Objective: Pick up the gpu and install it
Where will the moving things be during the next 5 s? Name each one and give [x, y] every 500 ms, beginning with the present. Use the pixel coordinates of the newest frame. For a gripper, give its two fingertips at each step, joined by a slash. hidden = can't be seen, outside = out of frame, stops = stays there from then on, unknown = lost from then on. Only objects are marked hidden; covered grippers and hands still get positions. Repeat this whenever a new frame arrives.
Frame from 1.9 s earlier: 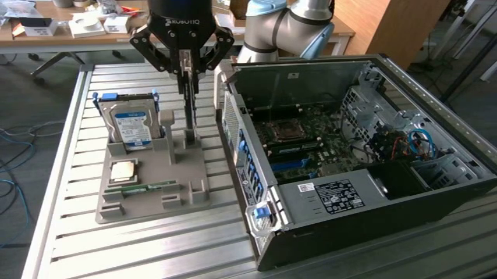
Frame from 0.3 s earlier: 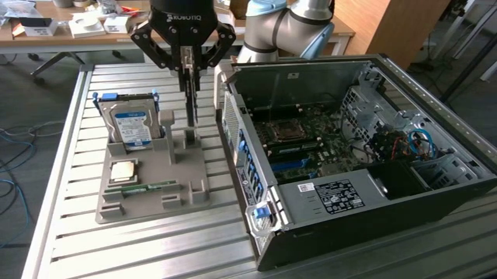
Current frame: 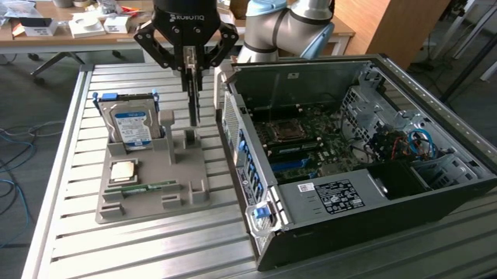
graphics card: [193, 88] [197, 87] [202, 86] [207, 85] [214, 85] [221, 84] [227, 84] [233, 83] [240, 83] [246, 82] [253, 82]
gripper: [197, 88]/[186, 89] [201, 88]/[190, 88] [206, 88]/[195, 88] [212, 87]/[201, 87] [217, 86]/[207, 87] [223, 86]/[213, 86] [229, 85]/[218, 86] [235, 85]/[224, 85] [240, 84]/[230, 85] [246, 84]/[236, 84] [252, 83]/[242, 83]

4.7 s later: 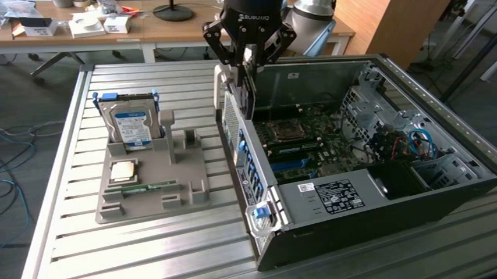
graphics card: [248, 82] [256, 82] [263, 81] [270, 81] [278, 80] [284, 80] [290, 79] [293, 79] [294, 79] [296, 79] [299, 79]
gripper: [249, 83]/[238, 84] [255, 83]/[245, 83] [261, 82]/[252, 82] [270, 81]/[260, 82] [278, 81]/[269, 81] [284, 80]/[275, 80] [290, 80]/[281, 80] [295, 79]/[286, 79] [295, 79]/[286, 79] [296, 79]/[287, 79] [299, 79]/[290, 79]

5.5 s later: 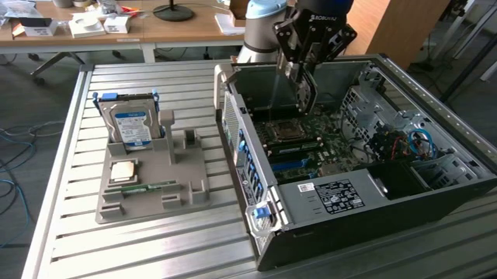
graphics card: [304, 78] [311, 78] [317, 77] [322, 76] [328, 76] [334, 75] [338, 75] [341, 75] [345, 74] stops
gripper: [304, 78]/[295, 79] [311, 78]/[302, 78] [318, 77]/[309, 77] [324, 77]/[315, 77] [330, 76]/[322, 76] [336, 75]/[328, 76] [342, 75]/[333, 75] [345, 75]/[337, 75] [349, 74]/[341, 75] stops

